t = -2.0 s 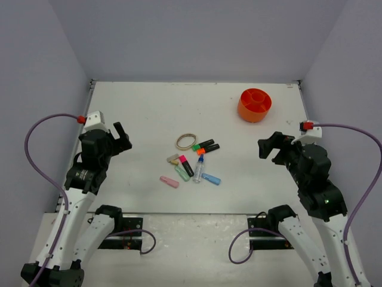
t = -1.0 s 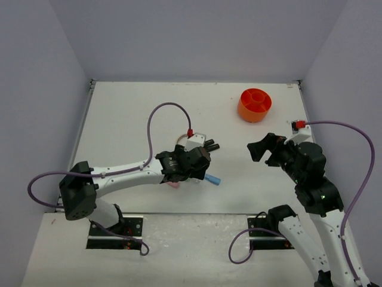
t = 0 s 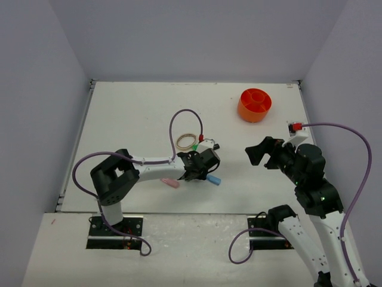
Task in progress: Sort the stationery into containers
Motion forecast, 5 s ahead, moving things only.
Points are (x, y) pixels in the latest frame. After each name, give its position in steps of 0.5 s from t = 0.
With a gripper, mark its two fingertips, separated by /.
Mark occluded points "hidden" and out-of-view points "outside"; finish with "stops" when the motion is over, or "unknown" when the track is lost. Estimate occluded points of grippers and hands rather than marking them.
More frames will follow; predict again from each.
clear spray bottle with blue cap: hidden hidden hidden (213, 165) (222, 152) (242, 104) hidden hidden hidden (243, 99) (243, 99)
robot's left gripper: (195, 170)/(202, 172) (196, 170)/(202, 171) (200, 168)/(206, 171) (210, 168)/(215, 171) (204, 163)/(219, 175) (152, 151)/(176, 157) (129, 158)/(151, 162) (129, 159)/(151, 163) (128, 159)/(151, 163) (130, 160)/(154, 161) (146, 145)/(167, 142)
robot's right gripper: (247, 148)/(266, 149) (242, 151)/(260, 150) (227, 153)/(241, 153) (215, 160)/(222, 160) (214, 159)/(216, 159) (243, 97)/(249, 99) (247, 84)/(253, 85) (246, 87)/(252, 87) (241, 86)/(256, 88) (195, 129)/(205, 125) (219, 134)/(231, 133)

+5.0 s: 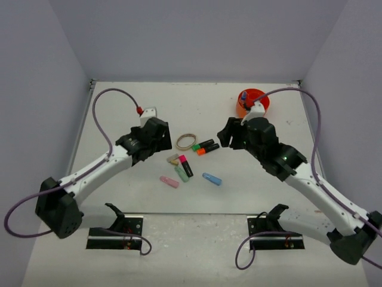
beige tape roll: (186, 142) (186, 142) (188, 140) (189, 138) (191, 135) (200, 130) (207, 138) (228, 125) (265, 74) (260, 72) (254, 91)
robot's left gripper: (146, 145)/(167, 142) (169, 146)/(179, 147) (172, 143)/(182, 143) (175, 135)/(184, 135) (179, 139)/(179, 139) (191, 130)/(191, 130) (201, 138)/(201, 139) (184, 133)/(202, 136) (139, 139)/(162, 142) (126, 146)/(149, 149) (125, 148)/(148, 151)
robot's right gripper: (219, 134)/(232, 133) (234, 146)/(248, 146) (229, 149)/(242, 148) (227, 149)/(240, 148) (224, 149)/(237, 147) (207, 139)/(219, 139) (209, 136)/(212, 136) (228, 126)/(230, 127) (268, 71)/(271, 73) (263, 68)/(265, 71) (259, 84)/(260, 87)

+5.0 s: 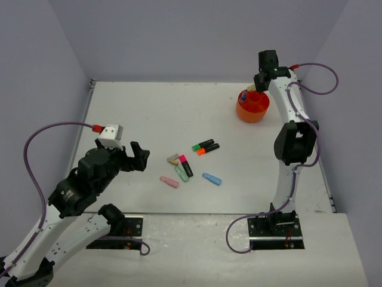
robot's left gripper: (125, 148)/(148, 151) (123, 148)/(146, 151) (121, 148)/(144, 150) (120, 148)/(143, 150) (119, 148)/(142, 150) (120, 148)/(142, 149) (117, 152)/(141, 149) (122, 153)/(145, 150) (124, 151)/(147, 149) stops
robot's right gripper: (259, 84)/(260, 87) (261, 87)/(261, 90) (262, 87)/(262, 90) (262, 88)/(262, 91) (261, 87)/(262, 96) (258, 75)/(266, 92) (236, 95)/(257, 98) (213, 160)/(230, 155) (206, 172)/(220, 165) (200, 175)/(212, 168) (207, 182)/(215, 177)

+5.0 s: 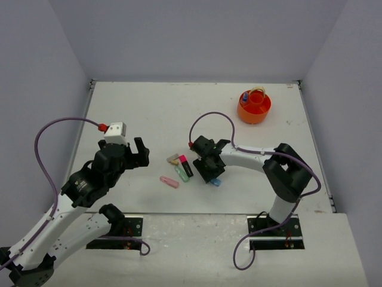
blue correction tape: (212, 180) (214, 181) (215, 174) (216, 167) (226, 150) (242, 122) (250, 105) (252, 100) hidden (249, 109) (249, 109)
robot's left gripper: (124, 151)/(147, 150) (149, 152)/(168, 151) (199, 151)/(210, 153) (212, 155)/(216, 156) (222, 150)/(223, 150) (252, 107)/(252, 107) (253, 97)/(254, 97) (253, 97)/(254, 97) (246, 102)/(253, 108) (180, 84)/(204, 86) (117, 131)/(142, 126)
robot's right gripper: (207, 182)/(215, 177) (211, 179)/(213, 177) (213, 167)/(215, 165) (213, 165)/(216, 163) (211, 165)/(228, 157) (267, 152)/(289, 158) (272, 158)/(293, 163) (275, 162)/(295, 166) (271, 163)/(291, 166) (218, 165)/(235, 160) (179, 169)/(188, 164)

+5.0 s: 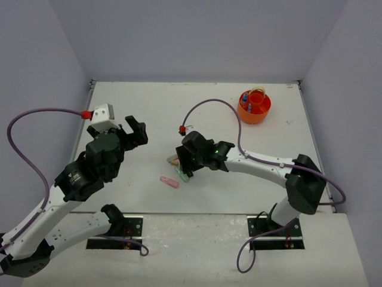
green correction tape: (182, 173) (182, 173) (182, 173) hidden hidden (209, 161) (231, 135) (246, 112) (254, 96) (255, 100) hidden
robot's left gripper: (119, 129)/(143, 124) (120, 144)/(145, 143) (124, 145)/(148, 145) (136, 149)/(159, 149) (185, 150)/(197, 153) (208, 151)/(211, 152) (226, 136)/(226, 136) (251, 97)/(251, 97) (256, 89)/(256, 89) (257, 98)/(258, 98) (249, 101)/(259, 109)
robot's right gripper: (182, 168)/(192, 164) (175, 173)/(183, 169) (180, 177)/(186, 174) (187, 181)/(192, 179) (200, 168)/(205, 166) (208, 165)/(213, 163) (215, 165)/(237, 161) (262, 160)/(284, 166) (262, 163)/(284, 168) (261, 167)/(281, 170) (254, 168)/(274, 170)

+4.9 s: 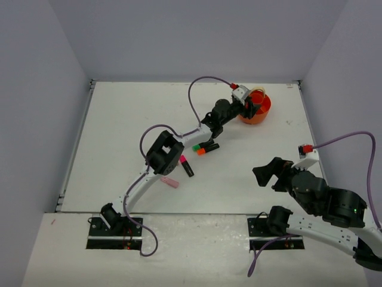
pink correction tape: (169, 182) (169, 182) (169, 182) (170, 182) (177, 178) (193, 173) (205, 168) (219, 151) (247, 118) (253, 107) hidden
robot's left gripper: (252, 99)/(260, 106) (193, 68)/(217, 69) (115, 132)/(137, 124) (99, 145)/(122, 137) (117, 149)/(140, 143) (181, 147)/(194, 151) (206, 153)/(208, 155) (218, 144)/(218, 144) (257, 103)/(257, 103) (261, 93)/(261, 93) (251, 97)/(256, 101)
robot's right gripper: (254, 168)/(274, 170) (233, 166)/(255, 163) (172, 174)/(182, 167) (168, 186)/(174, 179) (178, 187)/(181, 184) (193, 174)/(196, 172) (205, 167)/(208, 165) (209, 167)/(229, 160) (265, 158)/(287, 164) (264, 166)/(286, 170) (264, 167)/(285, 170)

